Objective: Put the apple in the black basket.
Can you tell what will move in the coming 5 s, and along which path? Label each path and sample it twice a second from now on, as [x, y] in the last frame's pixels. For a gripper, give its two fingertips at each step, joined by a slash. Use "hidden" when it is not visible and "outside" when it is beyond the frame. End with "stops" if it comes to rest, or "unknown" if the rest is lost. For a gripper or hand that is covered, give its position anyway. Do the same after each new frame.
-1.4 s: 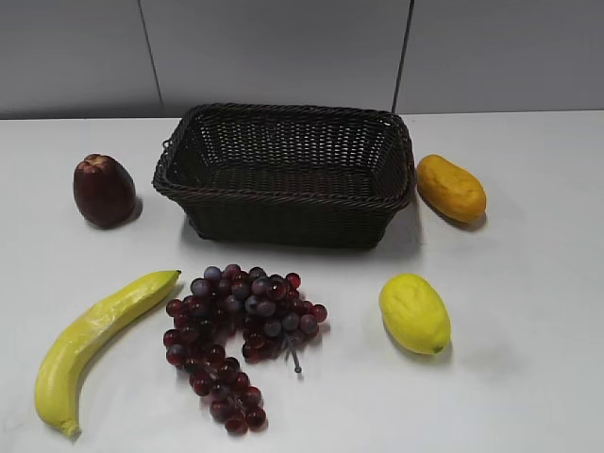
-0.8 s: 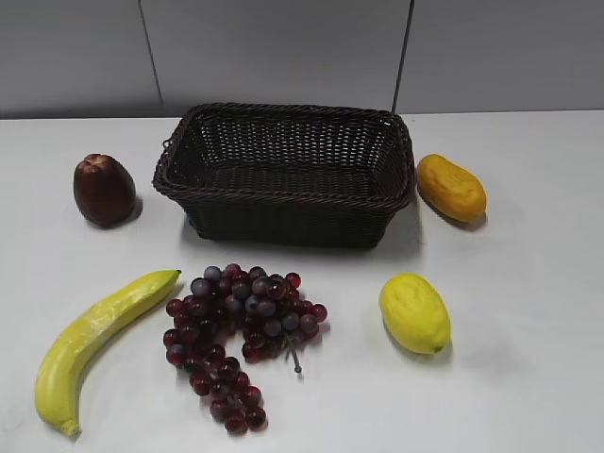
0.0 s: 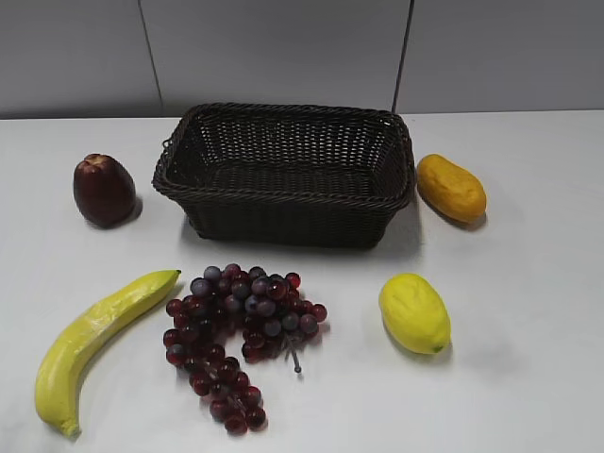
dark red apple: [104, 191] [104, 191] [104, 191] [104, 191] [104, 191] [104, 187] [104, 183] [174, 175] [245, 166] [303, 171] [305, 174]
robot's left gripper: outside outside outside/[44, 98] [59, 115]/[105, 128] [72, 161]/[113, 177] [78, 176]/[116, 192] [76, 167]/[114, 182] [132, 55]/[168, 81] [263, 60]/[295, 91] [287, 145]/[314, 173] [282, 156]/[318, 189]

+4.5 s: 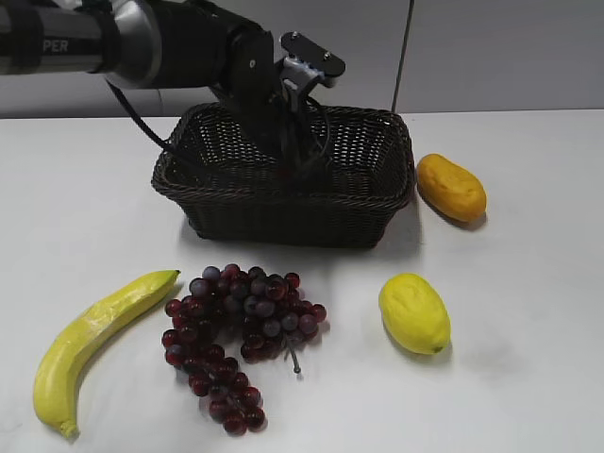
robot's left gripper: [287, 148]/[315, 175] [281, 156]/[318, 189] [239, 49]/[281, 74] [67, 23]/[114, 35] outside outside outside outside outside outside outside

